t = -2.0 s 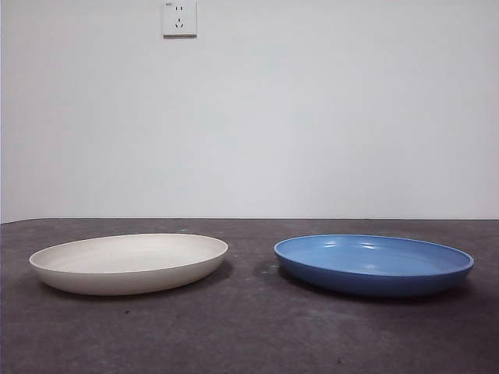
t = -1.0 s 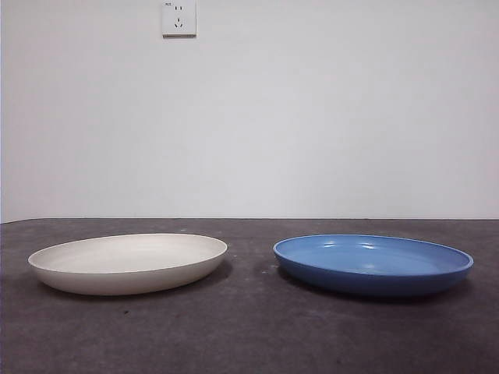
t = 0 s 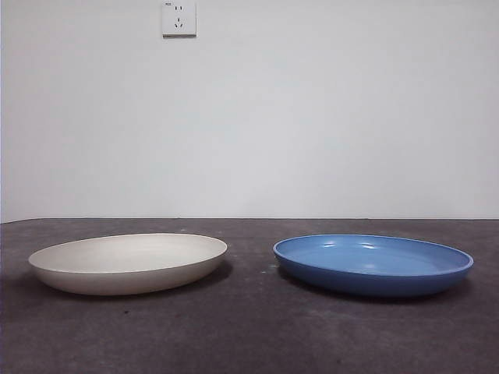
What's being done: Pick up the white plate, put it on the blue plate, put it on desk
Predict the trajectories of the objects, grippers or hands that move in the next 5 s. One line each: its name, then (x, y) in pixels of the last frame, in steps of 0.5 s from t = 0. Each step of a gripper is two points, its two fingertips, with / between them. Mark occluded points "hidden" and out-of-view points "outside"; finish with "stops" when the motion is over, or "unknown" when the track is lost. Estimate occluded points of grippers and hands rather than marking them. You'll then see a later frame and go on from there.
white plate: (128, 263) (128, 263) (128, 263) (128, 263) (128, 263) (128, 263) (128, 263) (128, 263) (128, 263) (132, 253) (163, 203)
left gripper: outside outside (25, 56)/(75, 15) (24, 117)/(82, 89) (30, 182)/(89, 164) (37, 228)/(95, 214) (41, 249)/(98, 236) (44, 255)/(91, 250) (52, 259)/(66, 258) (58, 239)/(65, 239) (88, 185)/(95, 185)

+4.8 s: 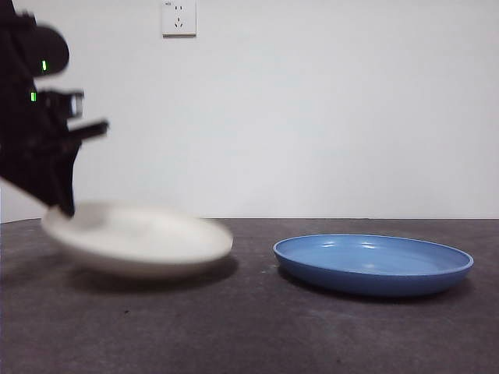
white plate: (137, 239) (194, 158) (285, 157) (350, 202) (364, 235) (370, 245) (373, 249) stops
left gripper: (64, 214)/(71, 214) (117, 149)/(124, 148) (202, 154)/(208, 152) (263, 195)/(269, 193) (273, 221)/(279, 220) (279, 217)/(296, 214) (275, 193)/(311, 184) (263, 169)/(315, 153) (118, 30)/(144, 0) (109, 16)/(135, 0) (108, 12)/(133, 0)

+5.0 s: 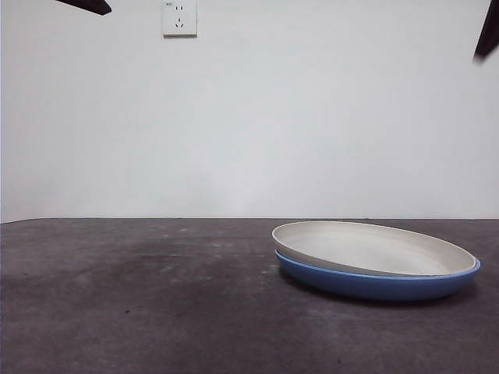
white plate: (374, 252) (374, 252) (374, 252) (373, 252) (375, 251) (364, 210) (332, 162) (271, 166) (243, 215) (243, 245) (244, 248)
blue plate: (377, 270) (377, 270) (377, 270) (377, 270) (380, 269) (368, 228) (335, 179) (274, 184) (246, 232) (246, 261) (246, 263)
right gripper: (477, 60)/(497, 82) (435, 180)/(497, 198) (432, 232)/(484, 248) (446, 259)/(467, 266) (456, 256)/(463, 257) (444, 213)/(451, 215) (411, 169)/(418, 171) (349, 173)/(356, 176) (321, 216)/(328, 219) (318, 244)/(331, 249) (313, 229)/(343, 239)

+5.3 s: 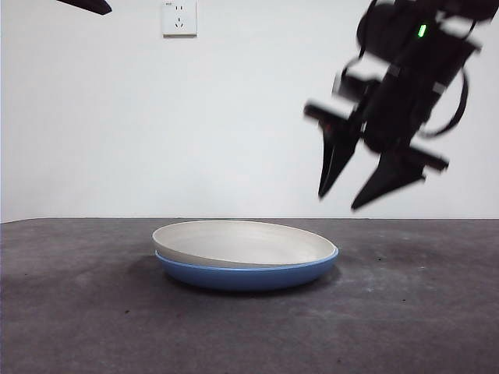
right gripper: (320, 197)/(353, 208) (356, 99)/(389, 117) (400, 23)/(430, 50) (417, 0)/(444, 28) (423, 3)/(439, 19) (425, 4)/(432, 11) (422, 4)/(428, 10) stops

